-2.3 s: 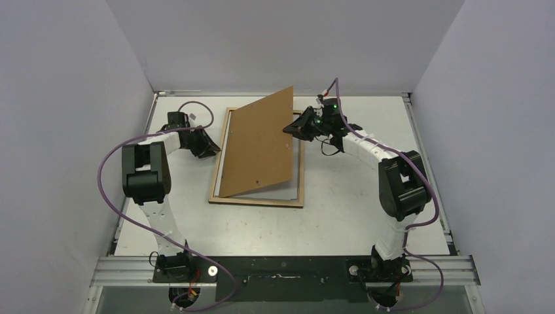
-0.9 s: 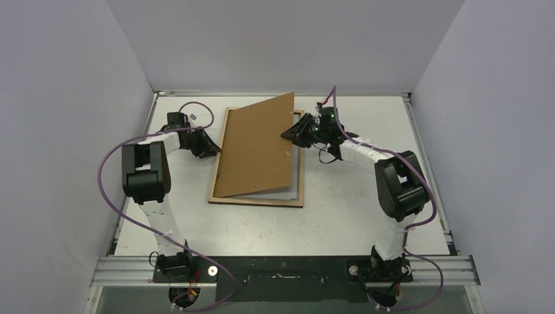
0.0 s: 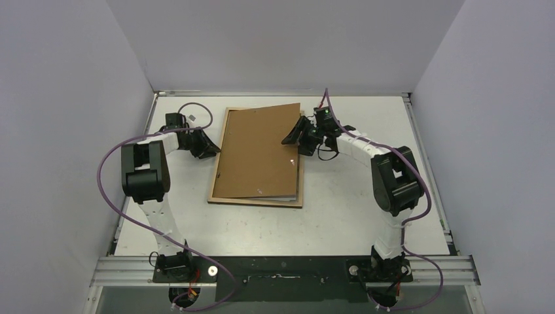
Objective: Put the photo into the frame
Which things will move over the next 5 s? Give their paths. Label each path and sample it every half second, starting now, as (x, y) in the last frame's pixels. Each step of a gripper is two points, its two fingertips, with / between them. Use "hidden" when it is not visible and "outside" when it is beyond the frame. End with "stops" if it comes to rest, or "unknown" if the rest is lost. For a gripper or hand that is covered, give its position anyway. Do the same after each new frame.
brown backing board: (260, 152) (259, 152) (259, 155) (259, 157) (260, 157) (263, 158) (269, 161) (271, 166) stops
wooden picture frame: (260, 157) (260, 157) (259, 157) (259, 157) (260, 157) (263, 158) (269, 162) (271, 167) stops
robot's left gripper: (217, 153)/(220, 150) (216, 153)/(220, 150) (216, 153)/(220, 150) (215, 154)/(221, 149) (212, 153)/(221, 145) (220, 157)/(227, 151) (226, 163)/(234, 157) (223, 168)/(232, 163) stops
robot's right gripper: (282, 143)/(292, 150) (281, 143)/(291, 151) (279, 143)/(294, 151) (285, 145)/(302, 152) (293, 151)/(312, 157) (292, 156)/(311, 162) (296, 171)/(314, 173) (301, 178)/(320, 177) (302, 180)/(320, 177) stops

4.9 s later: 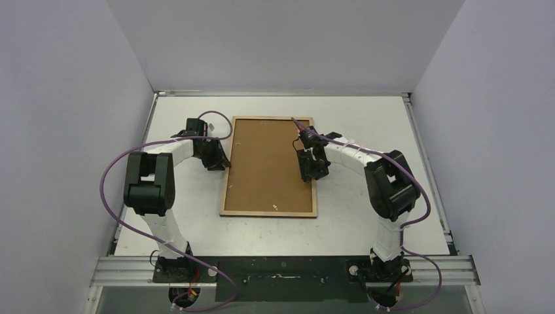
robot's left gripper: (224, 168)/(230, 165) (225, 168)/(230, 165) (225, 168)/(230, 166) (225, 168)/(231, 166) (225, 168)/(231, 166) (225, 168)/(231, 165) (226, 168)/(231, 165) (221, 174)/(231, 169) (226, 187)/(236, 179) stops

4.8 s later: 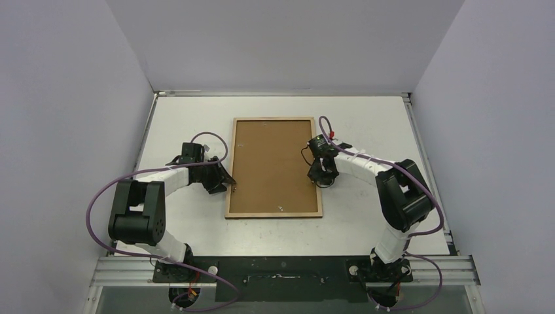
brown backing board: (274, 167) (274, 167) (274, 166) (274, 165) (277, 165) (277, 165) (277, 165) (282, 163) (288, 162) stops
wooden picture frame: (274, 167) (274, 167) (274, 167) (274, 166) (277, 165) (277, 165) (277, 165) (282, 164) (288, 163) stops
robot's left gripper: (227, 188)/(235, 182) (228, 188)/(235, 182) (228, 188)/(235, 182) (229, 187)/(236, 181) (231, 185)/(239, 179) (228, 179)/(241, 171) (233, 173)/(239, 169) (236, 172)/(239, 170) (245, 173)/(247, 172) stops
robot's right gripper: (313, 179)/(320, 182) (313, 179)/(320, 182) (313, 179)/(319, 182) (313, 178)/(319, 181) (312, 174)/(323, 179) (307, 149)/(323, 155) (273, 165)/(280, 168) (255, 175)/(262, 178) (253, 182)/(259, 184) (252, 184)/(258, 187) (250, 186)/(255, 188)

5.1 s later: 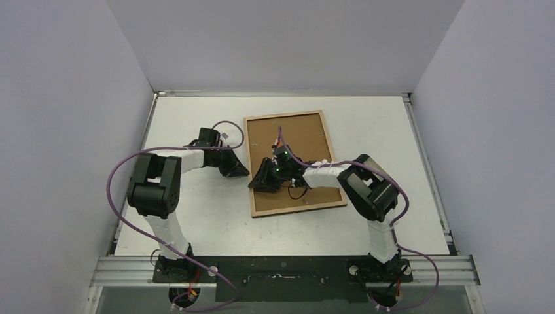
robot's left gripper: (248, 174)/(249, 173) (248, 175)/(250, 173) (240, 164)/(247, 157) (242, 161)/(248, 155) (248, 159)/(250, 156) stops
robot's right gripper: (249, 186)/(255, 189) (252, 185)/(260, 187) (272, 150)/(282, 153) (259, 141)/(267, 144) (253, 139)/(260, 142) (250, 139)/(257, 141) (249, 141)/(256, 142) stops

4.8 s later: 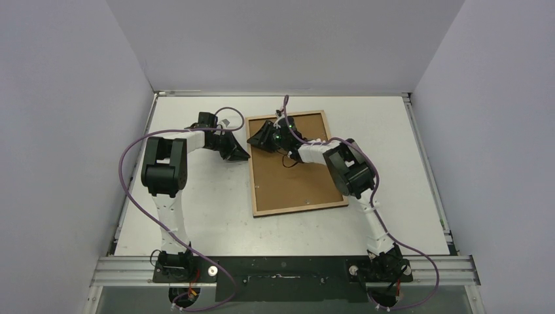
brown backing board: (292, 163) (292, 163) (292, 163) (293, 163) (296, 175) (298, 182) stops
wooden picture frame: (292, 163) (292, 163) (292, 163) (293, 163) (296, 176) (298, 182) stops
robot's left gripper: (248, 159)/(250, 157) (242, 157)/(248, 152) (239, 143)/(247, 135) (247, 145)/(253, 139) (251, 158)/(255, 153) (247, 161)/(258, 155) (249, 129)/(260, 125) (259, 129)/(267, 127) (263, 131)/(269, 129) stops
robot's right gripper: (248, 142)/(253, 145) (265, 130)/(273, 134) (327, 130)/(343, 138) (320, 147)/(337, 154) (323, 161)/(340, 168) (326, 146)/(344, 153) (287, 137)/(299, 144) (283, 137)/(291, 145) (278, 132)/(285, 140) (275, 130)/(281, 139) (274, 129)/(280, 138)

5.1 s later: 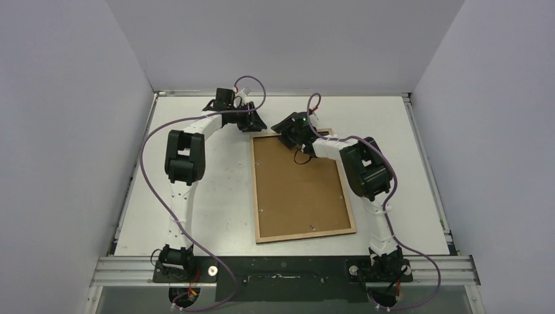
brown backing board: (298, 185) (298, 185) (298, 185) (298, 185) (297, 184) (295, 173) (294, 165) stops
wooden picture frame: (298, 185) (298, 185) (298, 185) (298, 185) (297, 184) (295, 174) (294, 165) stops
robot's left gripper: (261, 129)/(266, 127) (243, 125)/(253, 121) (237, 166)/(249, 161) (245, 178)/(257, 173) (251, 175)/(262, 170) (253, 158)/(263, 153) (248, 148)/(260, 144) (232, 166)/(245, 161) (232, 187)/(245, 182) (240, 189)/(247, 186) (242, 188)/(247, 186)
robot's right gripper: (273, 128)/(279, 137) (310, 98)/(320, 108) (358, 162)/(374, 177) (344, 181)/(359, 197) (331, 184)/(346, 198) (322, 183)/(339, 194) (322, 170)/(341, 179) (315, 167)/(332, 171) (312, 174)/(328, 176) (314, 180)/(329, 183) (313, 180)/(328, 182)

